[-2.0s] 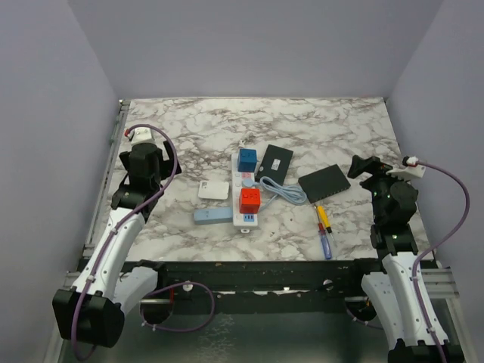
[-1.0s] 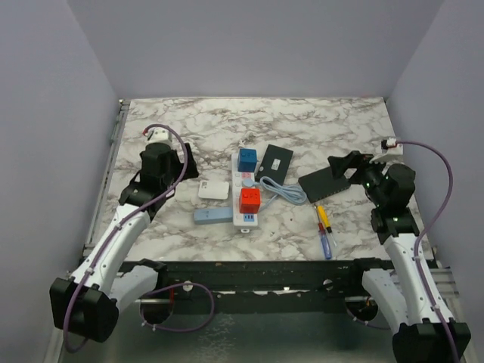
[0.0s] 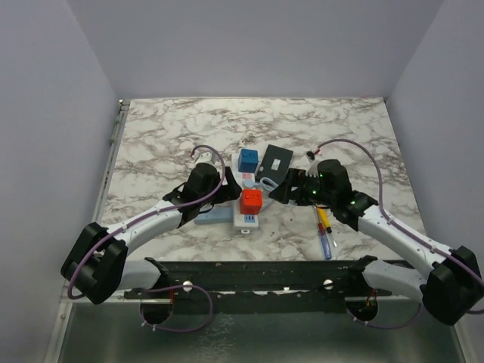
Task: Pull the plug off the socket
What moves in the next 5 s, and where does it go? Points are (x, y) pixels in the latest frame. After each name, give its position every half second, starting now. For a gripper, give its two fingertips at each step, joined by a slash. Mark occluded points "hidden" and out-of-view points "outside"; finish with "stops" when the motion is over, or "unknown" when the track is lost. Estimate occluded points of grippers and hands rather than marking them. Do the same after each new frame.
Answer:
robot's left gripper: (222, 193)/(241, 189) (214, 190)/(233, 185) (210, 192)/(229, 186) (210, 192)/(229, 187) (211, 193)/(230, 187) (220, 194)/(237, 187) (231, 200)/(247, 192) (238, 199)/(249, 193) stops
robot's right gripper: (270, 194)/(287, 195) (236, 194)/(257, 194) (242, 197)/(267, 197) (239, 202)/(263, 202) (239, 204)/(259, 204) (244, 206)/(261, 206) (249, 211)/(266, 211) stops

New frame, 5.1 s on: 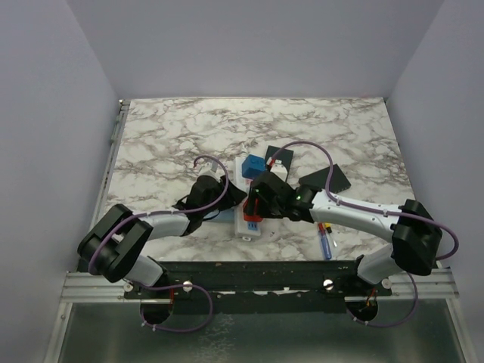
red cube plug adapter: (254, 209) (251, 209) (249, 208) (252, 205) (261, 195) (268, 189) hidden (314, 152) (314, 153) (314, 156) (313, 151)
blue cube plug adapter: (253, 166) (250, 167) (247, 167) (245, 165) (244, 165) (243, 166) (243, 169) stops
white power strip: (247, 198) (243, 198) (241, 197) (240, 196) (238, 196) (237, 197) (234, 199) stops
light blue power strip: (216, 216) (213, 216) (211, 215) (211, 214) (210, 214) (208, 213) stops
robot's left gripper: (238, 196)/(245, 193) (232, 196)/(239, 194) (231, 196)/(238, 193) (232, 195)/(238, 192) (230, 194)/(237, 191) (226, 196)/(234, 193) (226, 195)/(233, 193) stops
robot's right gripper: (247, 209)/(264, 210) (243, 208)/(260, 210) (243, 208)/(259, 210) (245, 207)/(261, 209) (252, 190)/(268, 193) (272, 181)/(290, 184) (308, 156)/(326, 160) (306, 147)/(322, 150) (309, 151)/(324, 155) (308, 155)/(324, 158) (304, 153)/(325, 158)

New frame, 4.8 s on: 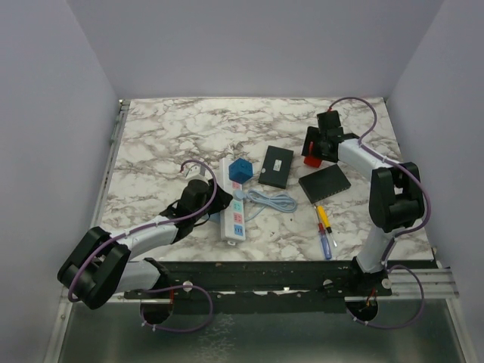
red cube plug adapter: (313, 156) (314, 146) (312, 141) stops
robot's left gripper: (224, 198)/(231, 196) (224, 198)/(231, 196) (224, 200)/(231, 197) (224, 201)/(230, 199) (225, 202)/(232, 200) (229, 204)/(236, 202) stops
robot's right gripper: (306, 154)/(325, 158) (304, 151)/(327, 156) (307, 138)/(331, 143) (286, 154)/(304, 158) (255, 173)/(271, 175) (246, 179)/(263, 183) (240, 172)/(257, 176) (236, 172)/(255, 177) (238, 176)/(255, 181) stops

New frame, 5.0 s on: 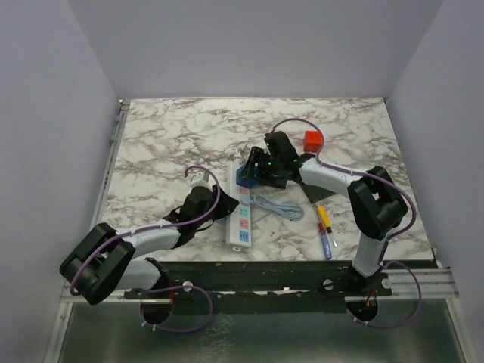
robot's right gripper: (241, 177)/(255, 181) (240, 176)/(254, 179) (238, 174)/(251, 177) (237, 172)/(250, 175) (238, 171)/(251, 173) (239, 173)/(253, 176) (238, 172)/(252, 175) (234, 171)/(248, 173) (240, 173)/(254, 177) (234, 171)/(248, 174) (241, 173)/(255, 177)

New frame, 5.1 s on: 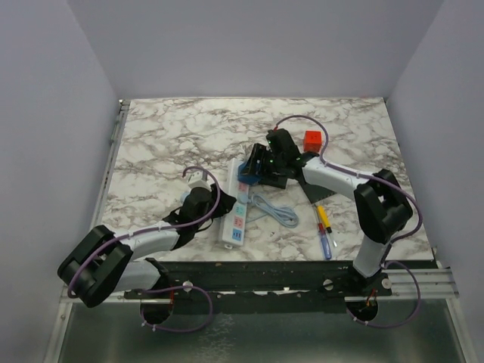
blue cube plug adapter: (250, 172) (260, 153) (278, 149) (331, 146) (333, 146) (335, 147) (333, 150) (333, 151) (339, 154) (351, 162) (351, 163)
robot's right gripper: (244, 172)/(258, 176) (253, 154)/(267, 159) (272, 151)/(288, 153) (322, 145)/(339, 150) (331, 145)/(347, 150) (329, 146)/(344, 151) (327, 149)/(342, 154) (323, 148)/(343, 155) (327, 137)/(350, 145) (326, 138)/(348, 146) (286, 167)/(302, 167)

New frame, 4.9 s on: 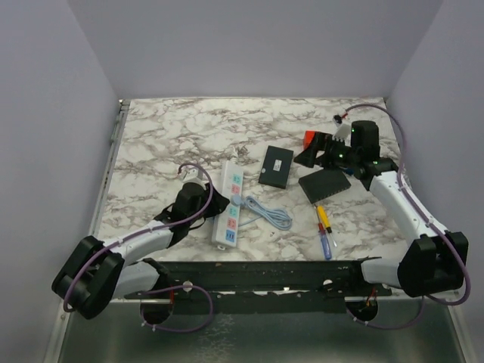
white power strip: (228, 204) (237, 201) (237, 201) (237, 201) (237, 200) (237, 200) (237, 200) (237, 199) (241, 198) stops
robot's left gripper: (222, 203)/(229, 201) (232, 198)/(239, 198) (232, 198)/(239, 198) (232, 198)/(239, 197) (233, 197)/(240, 196) (224, 201)/(239, 201) (222, 209)/(235, 208) (228, 208)/(236, 207) stops
robot's right gripper: (295, 160)/(312, 161) (255, 202)/(268, 194) (249, 208)/(260, 200) (248, 208)/(257, 202) (254, 205)/(255, 204) (255, 204)/(256, 204) (254, 204)/(256, 204) (253, 204)/(255, 203) (257, 202)/(258, 201) (261, 197)/(263, 197) (258, 200)/(275, 194)

